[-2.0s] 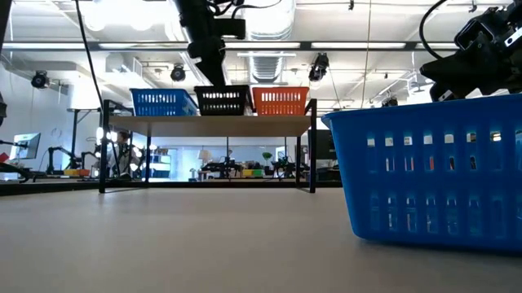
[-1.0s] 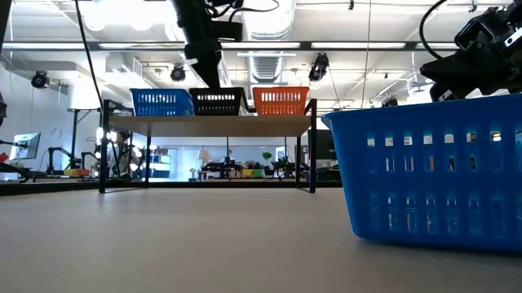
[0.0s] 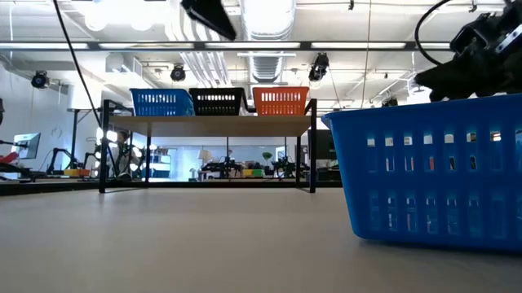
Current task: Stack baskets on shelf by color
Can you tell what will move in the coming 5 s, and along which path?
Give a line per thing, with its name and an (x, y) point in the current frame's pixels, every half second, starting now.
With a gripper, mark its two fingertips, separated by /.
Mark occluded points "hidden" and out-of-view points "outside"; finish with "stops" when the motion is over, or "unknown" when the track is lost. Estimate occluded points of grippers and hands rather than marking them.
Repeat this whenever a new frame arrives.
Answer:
orange plastic basket: (434, 173) (434, 173) (434, 173) (419, 148) (389, 124) (335, 101) (281, 78) (280, 88) (281, 99) stops
robot's left gripper: (234, 39)/(234, 37) (261, 57)/(267, 58) (238, 109)/(247, 109) (238, 109)/(246, 109) (238, 109)/(246, 109) (237, 110)/(245, 111) (236, 112)/(244, 112) (236, 112)/(244, 112) (236, 112)/(244, 113) (236, 111)/(244, 111) (281, 15)/outside
robot's right gripper: (417, 105)/(417, 105) (405, 136)/(406, 138) (385, 178)/(395, 177) (394, 184)/(396, 183) (370, 87)/(370, 87) (289, 46)/(289, 46) (282, 73)/(282, 73) (283, 76)/(283, 76) (286, 62)/(285, 63) (349, 47)/(347, 49) (428, 83)/(425, 85)

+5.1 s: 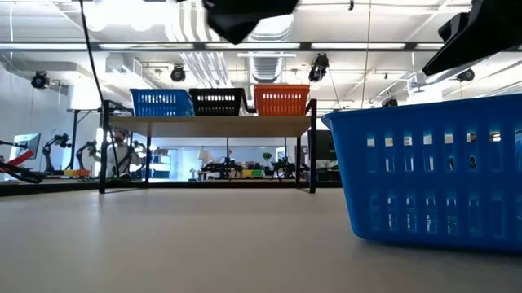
blue plastic basket: (436, 173) (436, 173) (436, 173) (352, 163) (268, 152) (185, 152) (140, 175) (144, 177) (142, 172) (137, 161) (172, 47)
robot's left gripper: (296, 9)/outside (337, 52)/(287, 35) (369, 118)/(327, 127) (340, 167)/(311, 176) (335, 129)/(334, 130) (225, 131)/(225, 131) (190, 162)/(193, 163) (138, 128)/(114, 127) (96, 158)/(75, 164) (116, 145)/(115, 146) (158, 24)/(158, 24)
robot's right gripper: (429, 83)/(426, 84) (429, 84)/(426, 85) (429, 84)/(427, 85) (430, 84)/(427, 86) (430, 85)/(427, 86) (431, 93)/(428, 94) (431, 100)/(428, 101) (430, 98)/(427, 99) stops

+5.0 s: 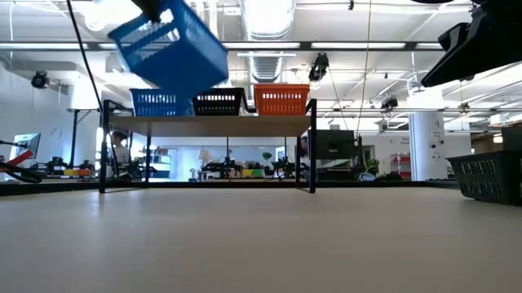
blue plastic basket: (172, 47) (170, 57) (159, 81) (157, 91) (158, 100) stops
black plastic basket: (491, 177) (491, 177) (491, 177) (491, 177) (491, 177) (491, 177) (491, 177) (493, 176) (500, 170) (502, 172) (501, 174)
robot's left gripper: (158, 24)/(158, 24) (173, 43)/(173, 43) (160, 72)/(160, 72) (160, 75)/(158, 77) (164, 63)/(163, 65) (196, 42)/(197, 43) (231, 44)/(234, 39) (227, 67)/(230, 62) stops
robot's right gripper: (427, 96)/(424, 96) (427, 95)/(424, 96) (427, 95)/(424, 96) (427, 95)/(424, 96) (427, 96)/(424, 96) (444, 98)/(440, 100) (474, 126)/(470, 134) (450, 183)/(458, 185) (464, 198)/(468, 198) (477, 191)/(485, 190) (489, 194)/(491, 191)

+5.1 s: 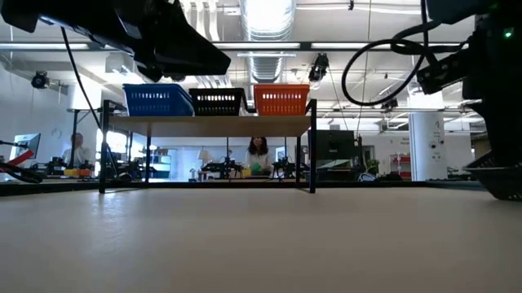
black plastic basket: (501, 175) (493, 160) (487, 169) (481, 177) (481, 177) (436, 145) (307, 54) (227, 38) (222, 74) (221, 92) (222, 100)
robot's left gripper: (226, 68)/(229, 63) (225, 70)/(228, 64) (225, 70)/(228, 65) (225, 70)/(228, 65) (225, 70)/(228, 65) (224, 70)/(226, 65) (175, 116)/(179, 115) stops
robot's right gripper: (493, 189)/(494, 185) (505, 205)/(502, 195) (498, 174)/(492, 169) (467, 183)/(468, 176) (443, 193)/(450, 186) (455, 180)/(455, 180) outside (237, 8)/(237, 8) (223, 60)/(223, 60) (229, 70)/(230, 71) (245, 17)/(247, 23)

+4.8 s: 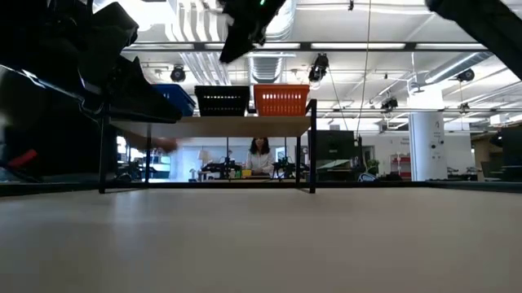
blue plastic basket: hidden hidden hidden hidden hidden (438, 141) (413, 125) (391, 115) (375, 121) (349, 131) (328, 117)
robot's left gripper: (175, 117)/(179, 114) (175, 120)/(179, 117) (190, 110)/(195, 107) (201, 86)/(205, 83) (201, 86)/(206, 83) (210, 77)/(215, 73) outside (334, 66)/(323, 66) (332, 112)/(327, 117) (309, 136)/(309, 136) (303, 142)/(303, 142)
robot's right gripper: (231, 54)/(234, 55) outside/(298, 5) outside/(517, 56) outside outside (513, 167)/(512, 167) (435, 103)/(434, 103) (416, 105)/(415, 105) (412, 100)/(411, 100) (382, 109)/(370, 106) (376, 30)/(345, 27)

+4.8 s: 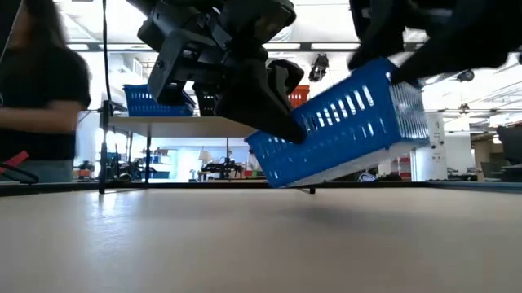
blue plastic basket: (343, 129) (306, 98) (195, 16) (167, 66) (154, 72) (154, 84) (160, 93) stops
robot's left gripper: (303, 141)/(303, 141) (290, 105)/(290, 105) (210, 4)/(210, 4) (185, 57)/(185, 57) (173, 73)/(173, 73) (171, 85)/(171, 85) (178, 86)/(186, 87) (173, 62)/(176, 57) (148, 80)/(144, 81) (152, 89)/(151, 89) (159, 89)/(157, 89)
robot's right gripper: (374, 77)/(343, 67) outside (478, 6)/(468, 7) (474, 27)/(467, 27) (471, 30)/(465, 30) (471, 30)/(464, 30) (469, 34)/(463, 33) stops

